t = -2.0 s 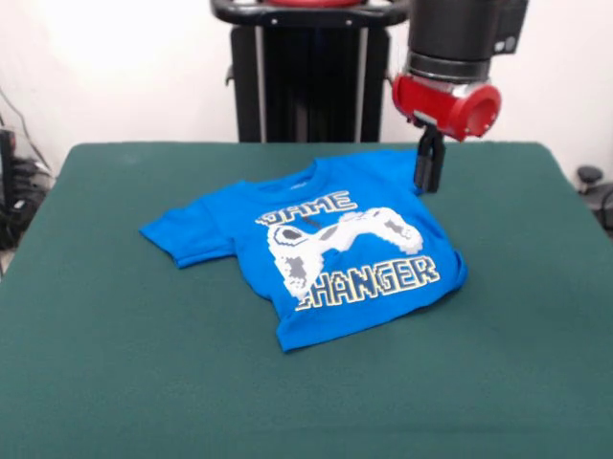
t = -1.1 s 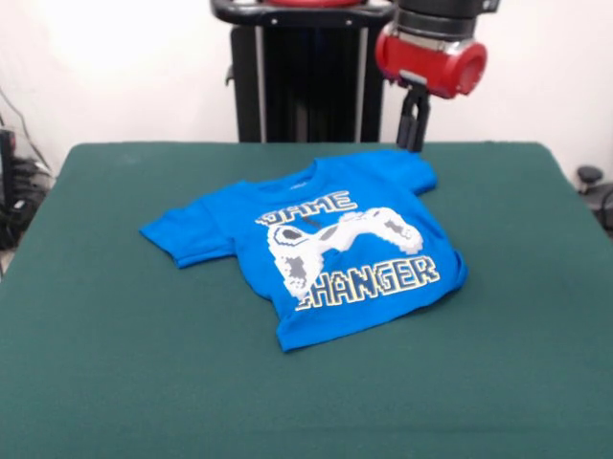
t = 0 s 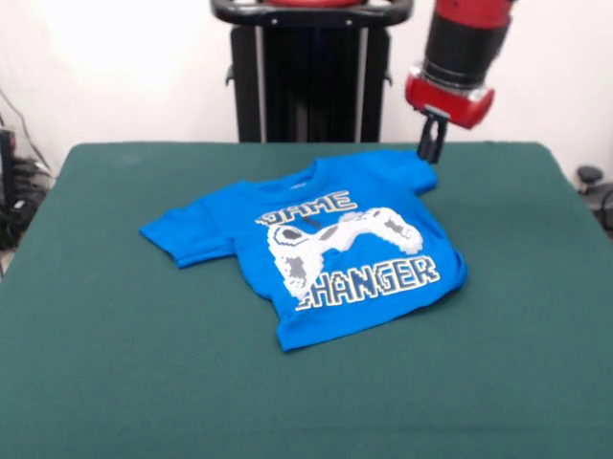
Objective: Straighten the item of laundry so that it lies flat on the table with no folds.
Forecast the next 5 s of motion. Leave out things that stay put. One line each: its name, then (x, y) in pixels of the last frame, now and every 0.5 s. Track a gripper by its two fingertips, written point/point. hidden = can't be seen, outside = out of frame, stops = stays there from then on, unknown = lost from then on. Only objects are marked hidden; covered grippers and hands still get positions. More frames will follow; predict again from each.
blue printed T-shirt: (328, 243) (328, 243) (328, 243) (328, 243) (328, 243) (328, 243) (328, 243) (335, 239) (355, 228) stops
gripper: (429, 163)/(429, 163) (423, 186)/(423, 186) (424, 183)/(424, 183) (420, 179)/(420, 179) (419, 178)/(419, 178) (412, 181)/(412, 181) (413, 181)/(413, 181) (427, 180)/(427, 180) (481, 164)/(481, 164) (509, 143)/(509, 143) (501, 138)/(501, 138)

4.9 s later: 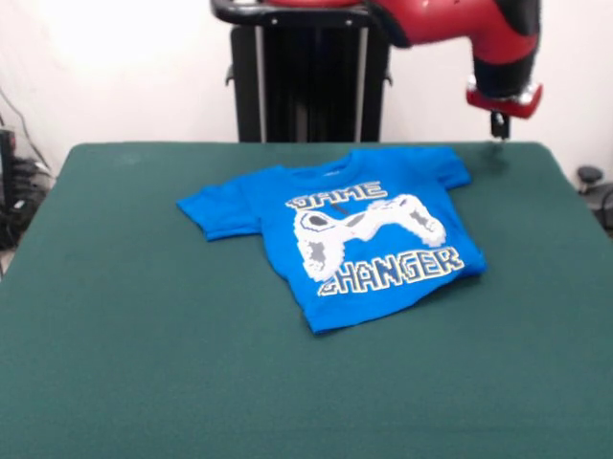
gripper: (503, 137)/(503, 137) (500, 138)/(500, 138) (506, 169)/(506, 169) (504, 228)/(504, 228) (501, 241)/(501, 241) (503, 242)/(500, 241) (503, 243)/(499, 242) (502, 245)/(499, 243) (505, 260)/(498, 255) (522, 269)/(489, 251) (563, 263)/(522, 247)

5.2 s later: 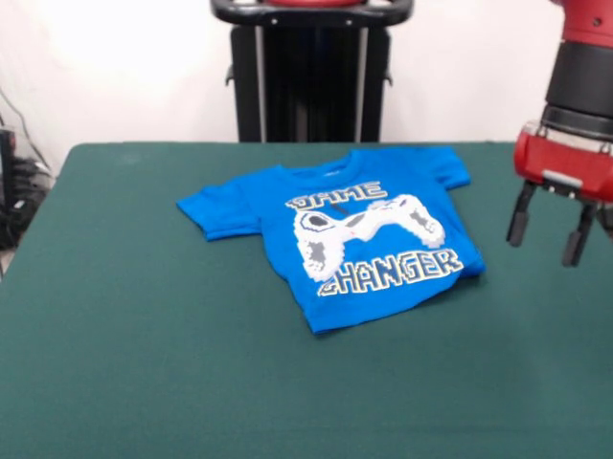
gripper: (568, 266)/(527, 250) (554, 290)/(514, 272) (509, 299)/(474, 280) (490, 296)/(456, 277) (486, 278)/(453, 260) (496, 276)/(463, 260) (504, 288)/(471, 273) (519, 293)/(484, 279) (528, 293)/(493, 279) (534, 291)/(499, 278) (539, 289)/(504, 276)

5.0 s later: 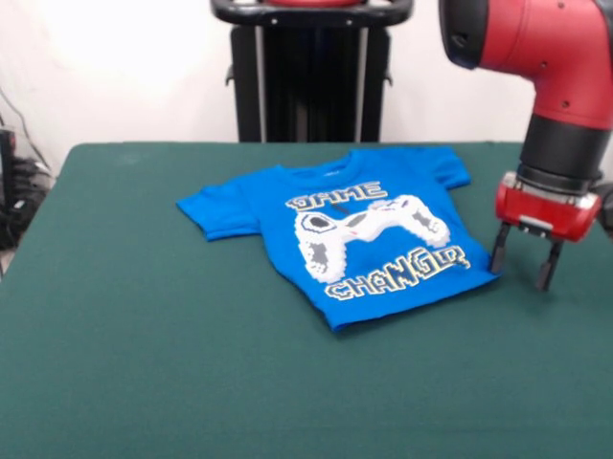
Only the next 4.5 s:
gripper: (539, 290)/(504, 277) (537, 294)/(502, 280) (518, 286)/(518, 286) (510, 288)/(510, 288) (515, 297)/(515, 297) (523, 301)/(523, 301) (557, 297)/(557, 297) (582, 271)/(582, 271) (580, 239)/(580, 239) outside/(577, 208)

